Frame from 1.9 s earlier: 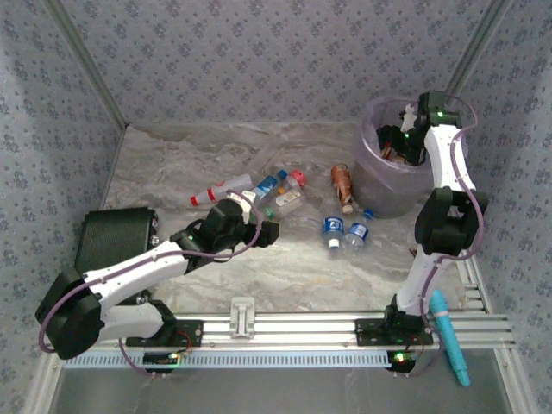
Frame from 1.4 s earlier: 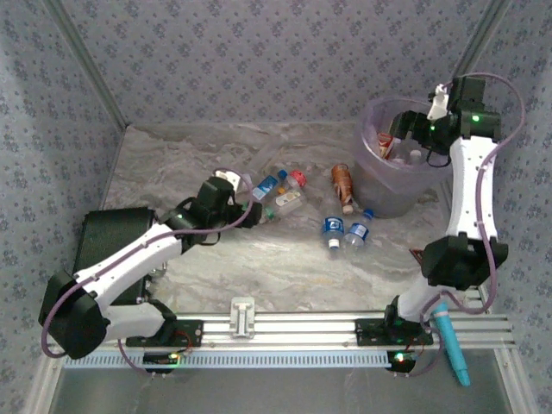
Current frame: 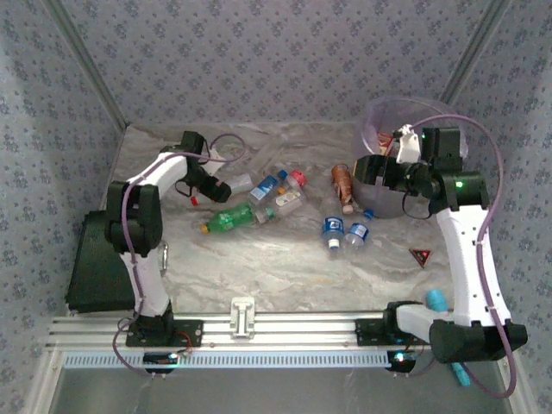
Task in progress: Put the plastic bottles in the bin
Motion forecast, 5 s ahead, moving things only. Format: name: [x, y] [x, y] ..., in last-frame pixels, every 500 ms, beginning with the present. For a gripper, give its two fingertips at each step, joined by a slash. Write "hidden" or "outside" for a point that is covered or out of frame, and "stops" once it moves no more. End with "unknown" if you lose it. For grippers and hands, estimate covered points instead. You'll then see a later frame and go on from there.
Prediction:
clear bottle with red cap: [223, 190] [222, 188] [219, 182] [233, 177] [266, 181] [278, 182] [298, 167] [359, 131] [392, 121] [391, 133] [390, 146]
robot's left gripper: [205, 186]/[225, 197] [210, 196]/[221, 202] [206, 189]/[217, 194] [219, 189]/[231, 192] [266, 193]/[275, 196] [275, 196]/[284, 200] [272, 191]/[290, 197] [247, 191]/[271, 199] [212, 203]/[242, 208] [209, 205]/[240, 210] [210, 207]/[241, 214]
robot's right gripper: [358, 168]/[384, 174] [359, 169]/[385, 174] [357, 167]/[382, 172] [307, 161]/[330, 161] [271, 161]/[293, 160] [272, 159]/[285, 159] [284, 151]/[295, 151] [360, 106]/[373, 107] [437, 84]/[452, 89] [410, 104]/[422, 108] [386, 133]/[397, 138]

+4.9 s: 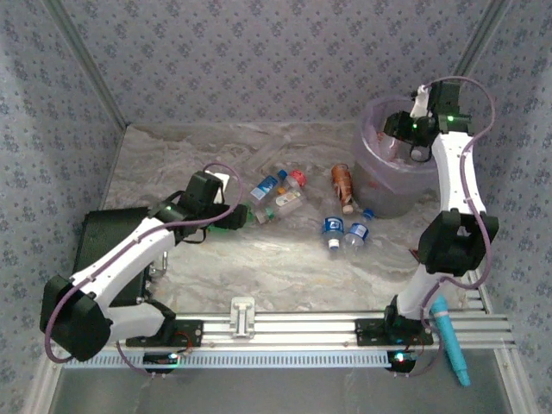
clear bottle with red cap: [391, 143] [386, 156] [386, 157] [386, 157] [386, 157] [386, 157] [386, 157] hidden hidden hidden [386, 157]
green bottle with yellow cap: [229, 219] [229, 219] [229, 219] [230, 219] [232, 218] [233, 218] [232, 213] [241, 183] [253, 181] [264, 180] [290, 169]
robot's left gripper: [210, 207]/[241, 212] [216, 208]/[245, 218] [220, 211]/[247, 224] [218, 216]/[243, 230] [214, 220]/[238, 233] [215, 225]/[232, 234] [214, 220]/[228, 227] [231, 196]/[245, 201] [257, 191]/[269, 196] [263, 195]/[274, 201] [253, 194]/[276, 204]
robot's right gripper: [389, 128]/[400, 132] [378, 141]/[395, 148] [385, 130]/[411, 139] [395, 126]/[422, 137] [389, 134]/[415, 143] [384, 140]/[409, 148] [365, 145]/[389, 150] [297, 162]/[317, 158] [269, 168]/[288, 165] [264, 172]/[276, 170] [278, 154]/[291, 152]

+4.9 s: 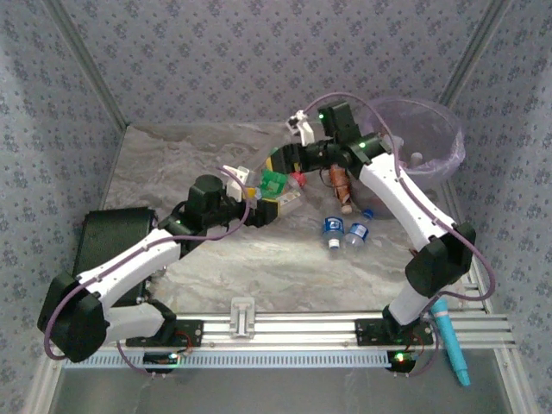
green bottle with yellow cap: [273, 179] [356, 131] [401, 112] [386, 136] [378, 154] [375, 162] [373, 169] stops
robot's left gripper: [256, 193]/[279, 203] [247, 196]/[271, 206] [242, 199]/[267, 209] [239, 201]/[265, 211] [238, 204]/[264, 213] [238, 200]/[265, 209] [234, 174]/[260, 182] [237, 159]/[262, 170] [241, 162]/[264, 174] [246, 159]/[265, 170] [244, 162]/[259, 170]
robot's right gripper: [269, 165]/[281, 163] [351, 101]/[369, 101] [403, 93]/[423, 98] [381, 121]/[398, 126] [370, 143]/[386, 149] [376, 137]/[399, 145] [396, 128]/[423, 138] [376, 142]/[408, 149] [350, 176]/[376, 179] [344, 186]/[366, 186] [347, 183]/[370, 184]

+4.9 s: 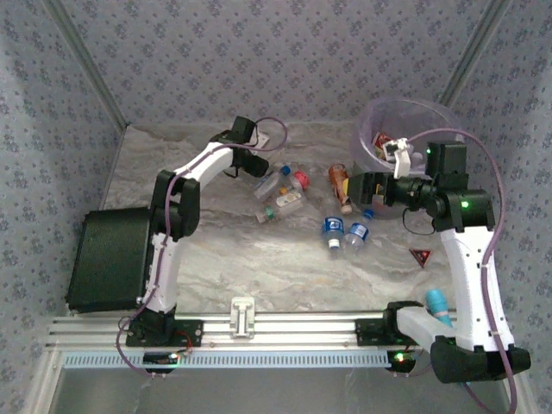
clear square bottle with white cap: [266, 153] [253, 149] [261, 165] [275, 173] [281, 172] [288, 167] [342, 126] [410, 107] [415, 134] [408, 154] [408, 159]
robot's left gripper: [246, 161]/[261, 170] [233, 160]/[248, 164] [231, 168]/[246, 171] [257, 194]/[271, 199] [260, 187]/[274, 192] [261, 187]/[278, 193] [251, 187]/[276, 196] [244, 194]/[270, 202] [242, 195]/[269, 203] stops
robot's right gripper: [345, 185]/[367, 185] [351, 175]/[375, 179] [305, 161]/[331, 162] [284, 157]/[309, 167] [283, 154]/[302, 168] [287, 151]/[299, 161] [334, 100]/[347, 107] [427, 80]/[448, 87] [413, 120]/[432, 126] [404, 148]/[422, 154] [401, 147]/[426, 157]

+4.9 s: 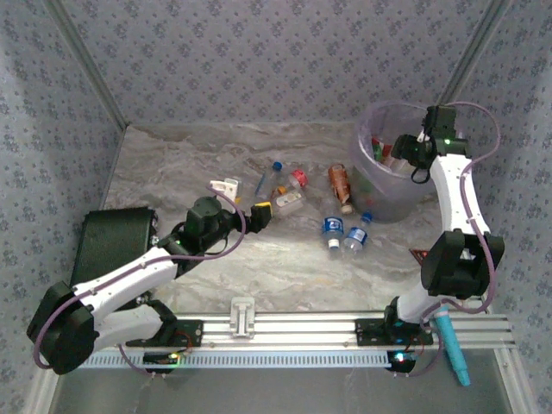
square water bottle with blue cap: [268, 182] [268, 182] [268, 182] [268, 182] [268, 181] [267, 178] [262, 168] [267, 172] [276, 174] [277, 171] [322, 154]
robot's left gripper: [241, 197]/[268, 204] [239, 202]/[267, 207] [236, 200]/[262, 201] [250, 184]/[274, 187] [252, 190]/[272, 194] [255, 191]/[270, 193] [247, 178]/[260, 180] [258, 189]/[268, 191] [271, 189]/[280, 191] [268, 188]/[278, 190] [255, 184]/[280, 191]
robot's right gripper: [400, 151]/[423, 160] [407, 136]/[435, 147] [380, 142]/[401, 151] [367, 165]/[385, 173] [366, 171]/[383, 179] [367, 171]/[384, 180] [367, 170]/[385, 179] [320, 162]/[337, 168] [274, 163]/[295, 171] [273, 165]/[285, 170] [317, 121]/[329, 126]

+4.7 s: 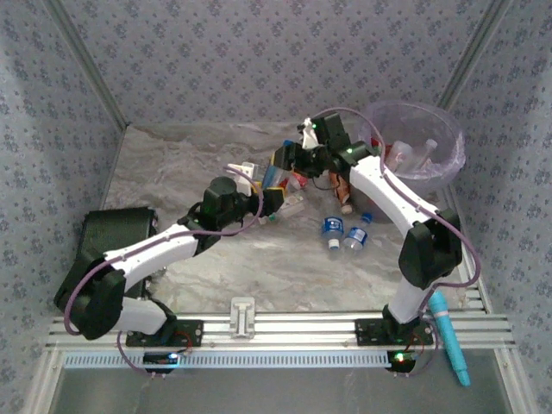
square water bottle with blue cap: [277, 170] [352, 144] [408, 129] [398, 153] [388, 162] stops
clear bottle with white label and green neck band: [285, 207] [285, 207] [285, 207] [285, 207] [285, 207] [285, 207] [285, 207] [284, 207] [282, 206] [278, 198] [281, 188]
red-label bottle with yellow cap: [298, 179] [298, 179] [298, 179] [298, 179] [298, 179] [298, 179] [298, 179] [297, 178] [292, 170] [287, 157] [281, 143]
robot's left gripper: [263, 185]/[282, 190] [251, 192]/[276, 198] [249, 207]/[276, 213] [251, 206]/[278, 213] [251, 208]/[278, 215] [253, 207]/[279, 218] [260, 208]/[283, 224] [264, 208]/[283, 223] [267, 216]/[275, 222] [264, 212]/[273, 218] [273, 197]/[281, 203]
robot's right gripper: [275, 162]/[287, 167] [370, 96]/[383, 103] [411, 115]/[427, 123] [393, 156]/[408, 162] [379, 165]/[398, 171] [381, 147]/[411, 158] [384, 144]/[413, 154] [365, 172]/[388, 179] [365, 171]/[387, 178] [355, 173]/[378, 178] [297, 170]/[322, 172]

